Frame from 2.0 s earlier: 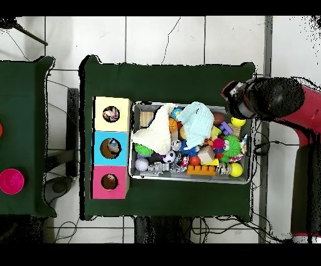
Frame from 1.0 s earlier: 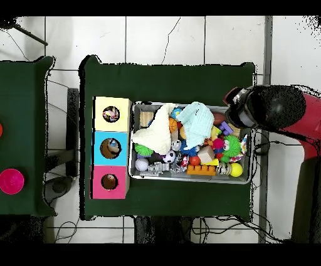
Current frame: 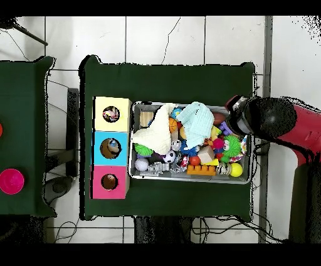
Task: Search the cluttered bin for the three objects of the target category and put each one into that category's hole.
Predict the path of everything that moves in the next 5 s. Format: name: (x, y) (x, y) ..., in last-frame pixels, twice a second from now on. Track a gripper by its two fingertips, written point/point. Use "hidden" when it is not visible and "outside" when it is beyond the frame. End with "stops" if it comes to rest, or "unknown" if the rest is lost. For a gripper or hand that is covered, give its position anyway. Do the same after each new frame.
gripper: (241, 109)/(241, 109) (238, 112)/(238, 112) (235, 113)/(235, 113) (236, 119)/(236, 119) (237, 124)/(237, 124) (237, 122)/(237, 122) (236, 120)/(236, 120) (233, 122)/(233, 122) (231, 125)/(231, 125) (233, 128)/(233, 128) (236, 138)/(236, 138)

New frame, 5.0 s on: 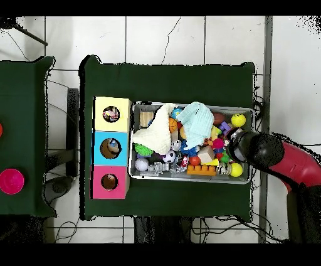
gripper: (236, 138)/(236, 138) (237, 149)/(237, 149) (236, 152)/(236, 152) (235, 155)/(235, 155) (239, 157)/(239, 157) (241, 157)/(241, 157) (239, 157)/(239, 157) (237, 156)/(237, 156) (237, 155)/(237, 155) (238, 154)/(238, 154) (239, 151)/(241, 154)

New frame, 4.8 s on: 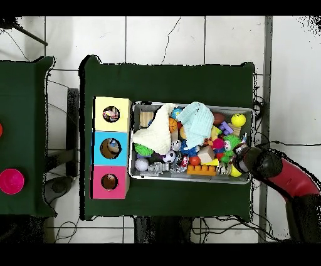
polka-dot pouch: (240, 150) (240, 150) (240, 150) (240, 149) (241, 149) (243, 148) (243, 148) (244, 147) (242, 144) (224, 134) (200, 126)
gripper: (239, 153)/(239, 153) (238, 149)/(243, 156) (238, 149)/(244, 157) (239, 148)/(245, 155) (241, 148)/(246, 155) (247, 143)/(252, 151) (255, 142)/(255, 142) (255, 141)/(255, 141) (254, 139)/(254, 139) (244, 127)/(244, 127) (224, 115)/(224, 115)

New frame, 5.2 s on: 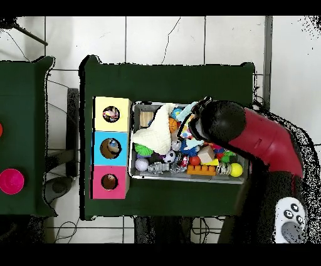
polka-dot pouch: (192, 126) (174, 131) (160, 138) (151, 141) hidden hidden hidden (116, 141) (111, 129) (108, 110) (105, 103)
gripper: (211, 115)/(211, 115) (193, 123)/(193, 123) (182, 131)/(182, 131) (173, 136)/(173, 136) (157, 139)/(157, 139) (144, 139)/(144, 139) (139, 139)/(139, 139) (137, 138)/(137, 138) (133, 129)/(133, 129) (134, 103)/(134, 103) (126, 94)/(126, 94)

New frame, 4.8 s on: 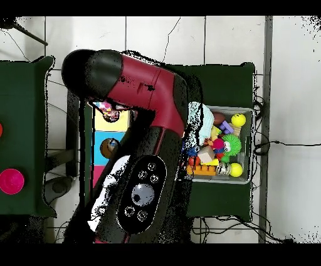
polka-dot pouch: (105, 103) hidden hidden hidden hidden hidden (108, 112) (108, 107) (107, 102) (100, 98) hidden
gripper: (130, 97)/(130, 97) (121, 93)/(121, 93) (120, 97)/(120, 97) (133, 103)/(133, 103) (140, 104)/(140, 104) (133, 109)/(133, 109) (130, 111)/(130, 111) (129, 111)/(129, 111) (139, 99)/(139, 99) (131, 95)/(131, 95) (115, 101)/(115, 101)

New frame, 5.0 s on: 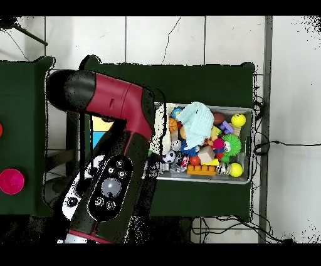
gripper: (114, 102)/(114, 102) (122, 111)/(122, 111) (128, 117)/(128, 117) (120, 121)/(120, 121) (111, 123)/(111, 123) (110, 123)/(110, 123) (117, 114)/(117, 114) (118, 110)/(118, 110) (119, 110)/(119, 110) (119, 109)/(119, 109) (123, 110)/(123, 110)

